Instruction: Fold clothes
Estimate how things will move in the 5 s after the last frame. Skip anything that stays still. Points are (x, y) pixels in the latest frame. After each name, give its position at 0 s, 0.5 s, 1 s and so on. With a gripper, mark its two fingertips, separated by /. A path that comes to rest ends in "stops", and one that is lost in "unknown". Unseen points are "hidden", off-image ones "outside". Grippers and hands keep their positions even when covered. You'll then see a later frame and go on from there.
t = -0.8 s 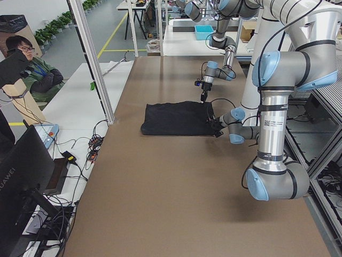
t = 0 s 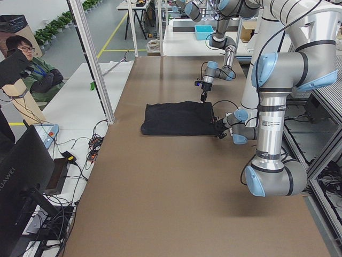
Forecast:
black garment: (179, 119) (179, 119) (179, 118) (185, 118) (190, 117) (185, 117) (179, 116) (176, 116) stops
left gripper: (203, 103)/(204, 103) (203, 103)/(204, 103) (204, 102)/(205, 102) (210, 101)/(212, 101) (217, 100)/(219, 100) (205, 98)/(206, 98) (191, 96)/(193, 96) (183, 95)/(184, 95) (179, 96)/(181, 96) (178, 97)/(180, 97) (181, 99)/(183, 98)
right gripper: (217, 137)/(215, 134) (216, 132)/(215, 130) (215, 128)/(214, 126) (218, 124)/(218, 122) (222, 120)/(222, 119) (204, 117)/(204, 116) (184, 115)/(185, 114) (174, 114)/(175, 113) (172, 116)/(173, 115) (165, 120)/(167, 119) (153, 127)/(155, 126)

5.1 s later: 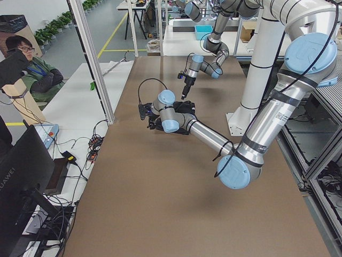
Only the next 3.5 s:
left gripper: (182, 99)/(184, 99) (186, 105)/(188, 104) (189, 110)/(190, 109) (178, 109)/(180, 107) (167, 106)/(169, 104) (154, 95)/(155, 94) (154, 86)/(156, 85) (155, 78)/(158, 76)
right gripper: (149, 129)/(152, 128) (147, 133)/(150, 131) (146, 136)/(148, 134) (146, 136)/(148, 134) (145, 136)/(147, 133) (142, 133)/(144, 131) (131, 143)/(133, 141) (120, 153)/(123, 151)

